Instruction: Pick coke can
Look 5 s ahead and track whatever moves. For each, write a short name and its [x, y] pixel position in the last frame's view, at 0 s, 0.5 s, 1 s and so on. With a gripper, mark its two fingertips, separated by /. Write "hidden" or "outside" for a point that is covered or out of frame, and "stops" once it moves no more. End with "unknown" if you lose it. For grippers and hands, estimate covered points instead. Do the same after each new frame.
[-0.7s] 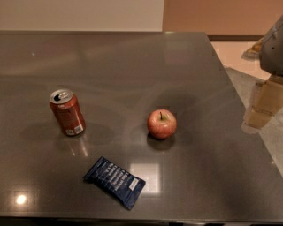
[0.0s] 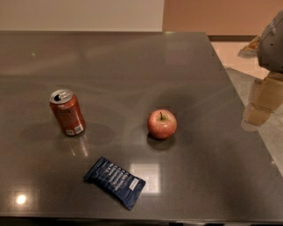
robot gripper: [249, 127]/[241, 54] [226, 116]/[213, 47] [198, 111]/[183, 46] [170, 109]/[155, 49] [144, 110]/[134, 52] [119, 115]/[112, 57] [98, 121]/[94, 63] [86, 122]/[84, 67] [77, 124]/[77, 72] [70, 126]/[70, 77] [65, 127]/[65, 83]

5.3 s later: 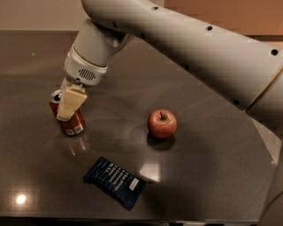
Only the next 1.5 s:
red coke can: [68, 113] [70, 109] [75, 94] [79, 81]
robot gripper: [62, 118]/[63, 92] [65, 113]/[65, 90] [71, 97]/[71, 74] [76, 85]/[75, 60]

